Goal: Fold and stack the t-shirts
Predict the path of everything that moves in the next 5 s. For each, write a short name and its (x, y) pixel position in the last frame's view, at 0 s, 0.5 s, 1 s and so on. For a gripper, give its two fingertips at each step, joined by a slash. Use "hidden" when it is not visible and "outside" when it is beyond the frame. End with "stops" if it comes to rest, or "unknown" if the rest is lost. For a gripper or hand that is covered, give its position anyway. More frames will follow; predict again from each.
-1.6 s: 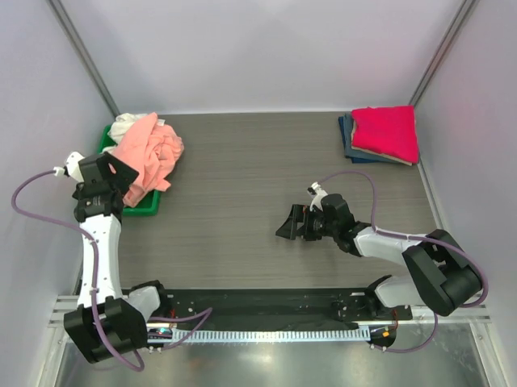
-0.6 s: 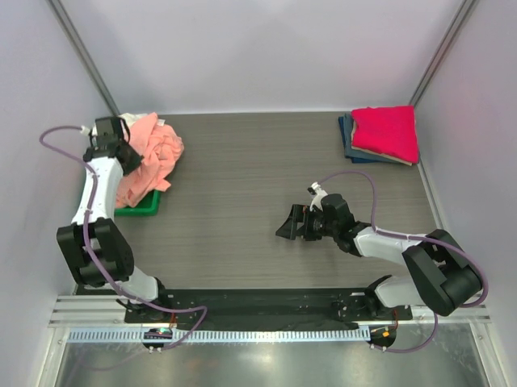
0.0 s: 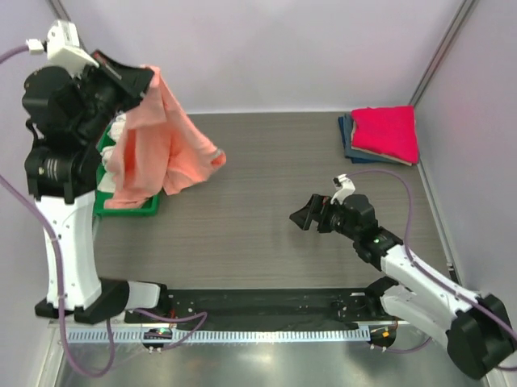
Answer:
salmon pink t-shirt: (158, 148) (204, 174) (246, 200) (246, 200) (246, 200) (247, 200) (254, 200) (263, 202) stops
robot's left gripper: (153, 69)/(153, 69) (272, 116)/(272, 116) (307, 171)/(332, 172) (222, 188)/(251, 185) (176, 210)/(205, 202) (171, 221)/(200, 214) (166, 220)/(194, 208) (185, 216)/(206, 205) (205, 205)/(222, 197) (213, 201)/(221, 197) (217, 193)/(217, 193)
robot's right gripper: (291, 215)/(311, 215) (313, 172)/(338, 173) (352, 176)/(382, 184) (318, 235)/(342, 246) (301, 223)/(322, 232) (308, 218)/(309, 218) (357, 205)/(357, 205) (362, 218)/(362, 218) (355, 217)/(355, 217) stops

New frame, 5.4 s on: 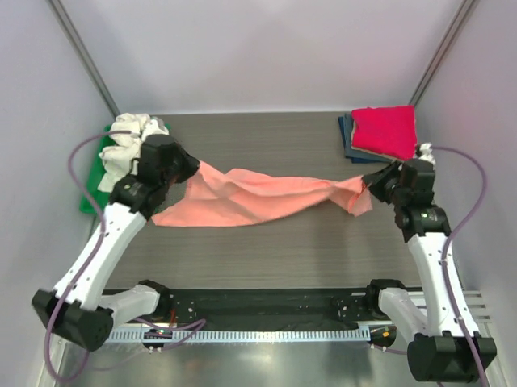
salmon pink t-shirt: (252, 196) (285, 183) (295, 216) (289, 193) (292, 180) (290, 181) (277, 189) (272, 197) (266, 199) stops
robot's left gripper: (197, 161)/(197, 161) (122, 159)/(122, 159) (120, 124)/(120, 124) (166, 179)/(188, 168) (196, 178)/(218, 169) (212, 180)/(223, 175) (185, 210)/(185, 210) (182, 232)/(182, 232) (176, 251)/(188, 238) (181, 191)/(197, 180) (190, 154)/(203, 148)
robot's right gripper: (365, 178)/(365, 178) (450, 146)/(450, 146) (454, 95)/(454, 95) (314, 143)/(335, 149) (318, 159)/(340, 167) (313, 164)/(333, 171) (302, 160)/(321, 167) (287, 161)/(307, 166) (278, 143)/(297, 147) (286, 139)/(307, 144) (307, 202)/(329, 208)

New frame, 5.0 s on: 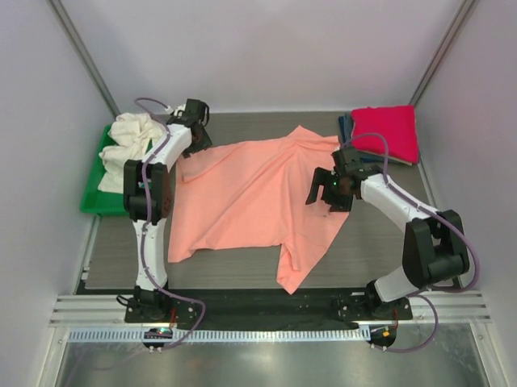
robot's left gripper: (190, 156)/(203, 149) (184, 153)/(196, 147) (180, 134)/(195, 123) (176, 134)/(192, 118) (165, 191)/(185, 177) (161, 222)/(181, 208) (168, 247)/(186, 231) (166, 263)/(183, 246) (161, 257)/(174, 242) (172, 243)/(172, 243) (171, 235)/(171, 235)
robot's right gripper: (307, 203)/(329, 209) (310, 222)/(332, 232) (313, 229)/(335, 239) (309, 255)/(325, 263) (311, 259)/(311, 259) (331, 240)/(357, 256) (319, 263)/(345, 275) (331, 259)/(331, 259) (332, 256)/(332, 256) (335, 248)/(335, 248) (350, 243)/(350, 243)

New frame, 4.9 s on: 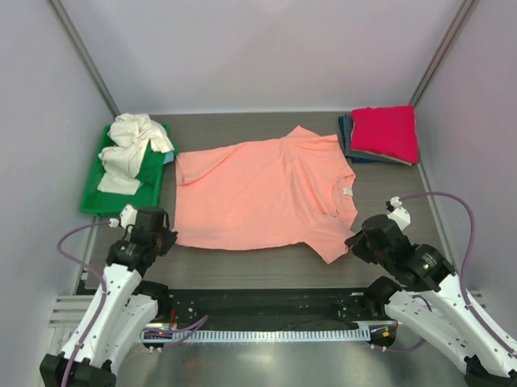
salmon pink t-shirt: (267, 195) (267, 199) (272, 194) (275, 192) (275, 192) (275, 192) (276, 191) (276, 186) (277, 180) (266, 150) (267, 207)
robot's left gripper: (173, 237)/(173, 237) (166, 235)/(166, 235) (171, 211)/(171, 211) (177, 198)/(178, 198) (164, 210)/(183, 193) (170, 245)/(186, 226) (172, 238)/(186, 220) (177, 221)/(177, 221) (167, 219)/(167, 219) (156, 152)/(156, 152) (171, 245)/(171, 245)
robot's right gripper: (348, 242)/(348, 242) (349, 241)/(349, 242) (330, 193)/(330, 193) (327, 179)/(328, 179) (355, 182)/(376, 198) (350, 218)/(365, 234) (356, 216)/(367, 228) (363, 221)/(363, 221) (366, 215)/(366, 215) (388, 142)/(388, 143) (368, 229)/(369, 229)

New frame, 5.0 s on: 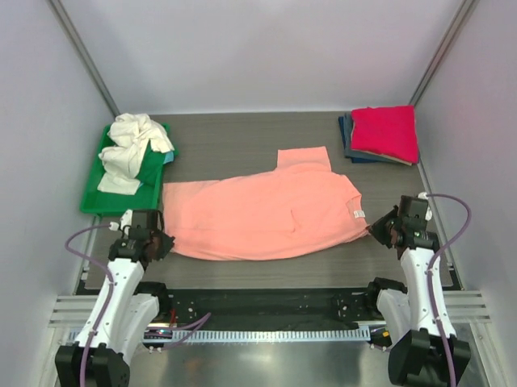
salmon pink t-shirt: (267, 211) (271, 217) (271, 217) (271, 217) (271, 217) (271, 217) (271, 217) (275, 214) (280, 209) stops
robot's left gripper: (171, 245)/(171, 245) (162, 249)/(172, 231) (148, 220)/(169, 202) (150, 216)/(173, 201) (151, 216)/(174, 201) (152, 216)/(175, 201) (151, 216)/(173, 201) (156, 213)/(176, 199) (175, 182)/(192, 171) (181, 173)/(192, 166) (181, 171)/(191, 166)
robot's right gripper: (369, 228)/(370, 229) (365, 217)/(378, 239) (355, 178)/(371, 194) (310, 140)/(330, 146) (313, 138)/(332, 141) (319, 146)/(328, 148) (321, 149)/(325, 150) (325, 149)/(325, 149) (347, 140)/(347, 140) (339, 142)/(339, 142) (335, 142)/(335, 142)

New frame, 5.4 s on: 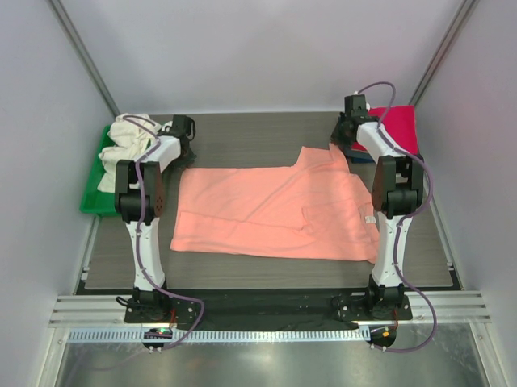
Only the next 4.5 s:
salmon pink t-shirt: (280, 209) (280, 208) (279, 216) (279, 223) (278, 225) (276, 224) (265, 216) (255, 208) stops
robot's left gripper: (185, 168)/(187, 167) (186, 169)/(186, 169) (179, 176)/(179, 176) (176, 183)/(176, 183) (160, 195)/(170, 188) (192, 190)/(201, 186) (204, 216)/(211, 214) (232, 249)/(237, 246) (234, 268)/(242, 263) (214, 257)/(227, 253)
robot's right gripper: (333, 142)/(333, 142) (330, 136)/(331, 137) (344, 176)/(344, 176) (363, 205)/(363, 205) (366, 207)/(385, 228) (331, 219)/(350, 237) (303, 197)/(324, 211) (254, 145)/(274, 152) (248, 137)/(267, 143) (269, 143)/(292, 147)

